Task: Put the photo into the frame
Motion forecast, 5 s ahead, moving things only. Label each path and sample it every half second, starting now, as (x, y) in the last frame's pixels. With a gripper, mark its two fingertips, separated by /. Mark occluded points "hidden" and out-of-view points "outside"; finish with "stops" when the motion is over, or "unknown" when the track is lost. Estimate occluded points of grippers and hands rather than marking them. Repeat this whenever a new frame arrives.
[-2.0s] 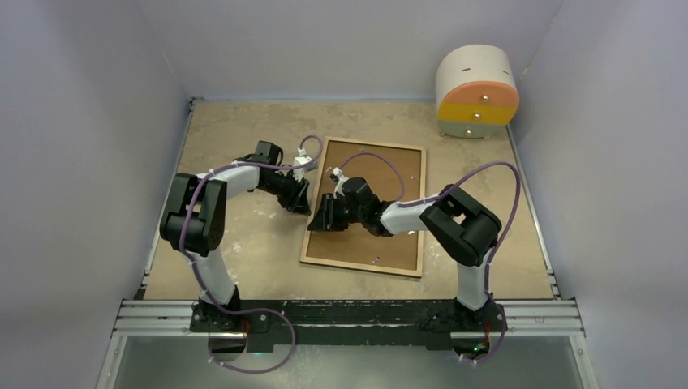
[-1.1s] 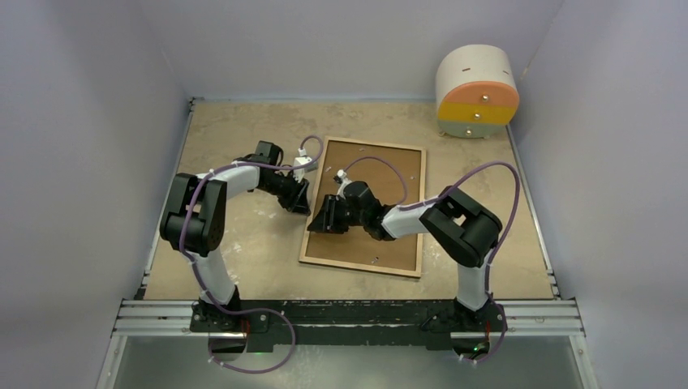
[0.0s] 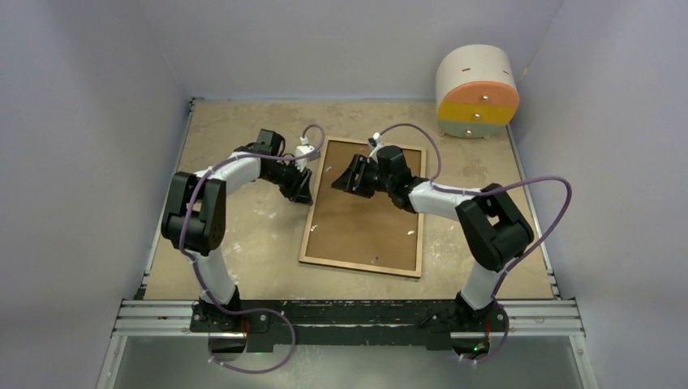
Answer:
robot's right gripper: (332, 186)/(342, 190) (328, 174)/(337, 177) (324, 168)/(332, 171) (323, 166)/(329, 170) (323, 163)/(329, 167) (319, 163)/(324, 166) (326, 156)/(333, 160) (318, 159)/(325, 163) (317, 161)/(323, 164) (319, 157)/(335, 165) (416, 142)/(436, 160)

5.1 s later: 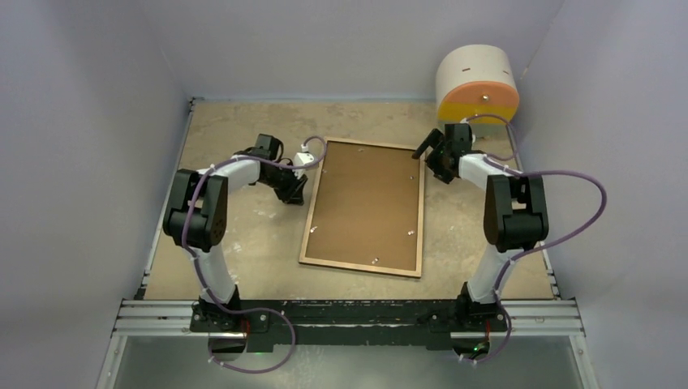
wooden picture frame: (368, 205) (362, 203) (339, 223) (339, 224) (343, 220) (347, 217) (351, 216) (355, 215) stops
robot's left gripper: (301, 200)/(303, 203) (306, 212)/(308, 217) (303, 224)/(304, 237) (244, 183)/(250, 191) (244, 206)/(249, 213) (266, 210)/(270, 218) (273, 206)/(277, 212) (282, 213)/(283, 215) stops
robot's right gripper: (414, 157)/(434, 174) (366, 137)/(388, 147) (305, 152)/(327, 154) (365, 148)/(391, 152) (398, 209)/(423, 219) (399, 192)/(419, 207) (412, 170)/(433, 181) (326, 196)/(343, 199) (293, 211)/(306, 213) (284, 215)/(296, 216) (279, 218)/(292, 219)

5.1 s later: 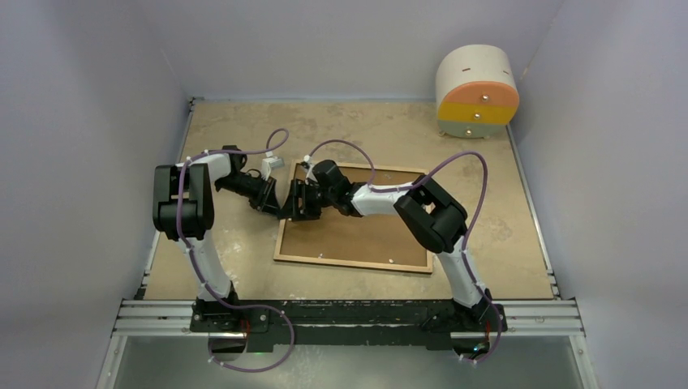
wooden picture frame: (357, 215) (357, 215) (357, 215) (357, 215) (355, 213) (351, 209) (345, 202) (338, 193) (337, 191) (342, 193) (351, 198)
robot's left gripper: (283, 214)/(284, 215) (283, 214)/(284, 215) (283, 214)/(284, 215) (272, 206)/(275, 210) (276, 219)/(279, 225) (275, 221)/(278, 229) (282, 245)/(286, 260) (282, 216)/(283, 235) (248, 167)/(256, 174) (260, 188)/(265, 193) (287, 219)/(289, 226)
robot's right gripper: (279, 217)/(292, 219) (277, 215)/(290, 218) (277, 213)/(290, 216) (318, 182)/(337, 191) (421, 182)/(442, 200) (396, 171)/(418, 183) (344, 130)/(367, 135) (348, 125)/(373, 130) (370, 203)/(393, 211) (367, 204)/(386, 216) (387, 186)/(409, 198)

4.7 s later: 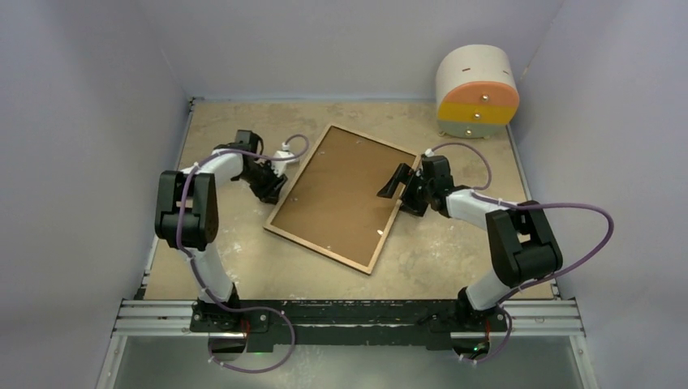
robot's left gripper: (274, 198)/(278, 204) (288, 225)/(290, 231) (289, 219)/(292, 222) stops
robot's right gripper: (378, 194)/(398, 207) (391, 177)/(415, 189) (335, 198)/(354, 203) (298, 220)/(315, 223) (293, 218)/(308, 222) (291, 214)/(306, 217) (288, 213)/(301, 216) (286, 215)/(299, 217) (295, 205)/(310, 208) (291, 219)/(305, 221) (287, 220)/(301, 222)

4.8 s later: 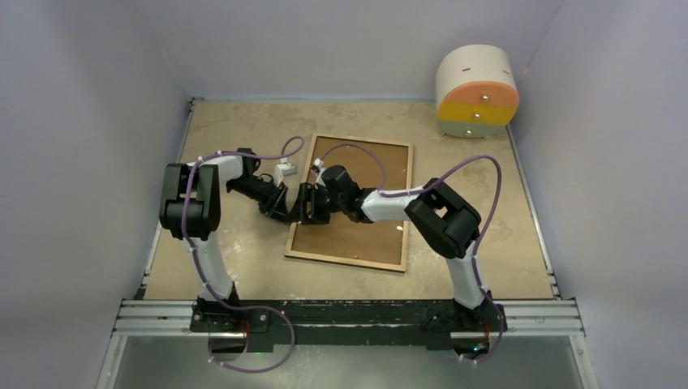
robot's left gripper: (290, 220)/(292, 222) (290, 220)/(292, 222) (290, 221)/(291, 223) (292, 189)/(296, 193) (301, 192)/(303, 194) stops
robot's right gripper: (287, 221)/(301, 223) (287, 218)/(300, 220) (286, 217)/(300, 219) (309, 176)/(327, 181) (312, 168)/(329, 173) (308, 164)/(322, 169) (306, 160)/(319, 165) (304, 159)/(316, 164) (303, 160)/(314, 165) (320, 147)/(333, 154) (345, 141)/(358, 148)

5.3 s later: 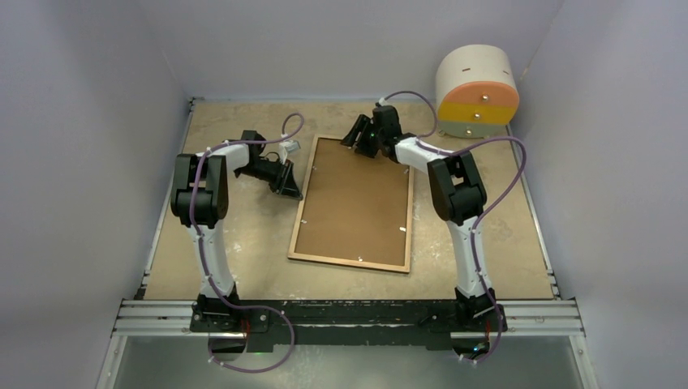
robot's left gripper: (302, 196)/(303, 197) (302, 196)/(303, 197) (302, 196)/(303, 197) (302, 196)/(303, 198) (297, 200)/(298, 202) (292, 216)/(293, 218) (302, 226)/(303, 229) (308, 231)/(310, 238) (232, 183)/(242, 188) (220, 189)/(233, 194) (219, 191)/(233, 196)
robot's right gripper: (343, 143)/(356, 150) (341, 139)/(352, 147) (342, 137)/(352, 145) (345, 137)/(353, 143) (338, 136)/(353, 146) (394, 148)/(417, 161) (392, 173)/(414, 185) (384, 167)/(411, 173) (302, 197)/(325, 189) (312, 205)/(324, 199) (311, 205)/(316, 202)

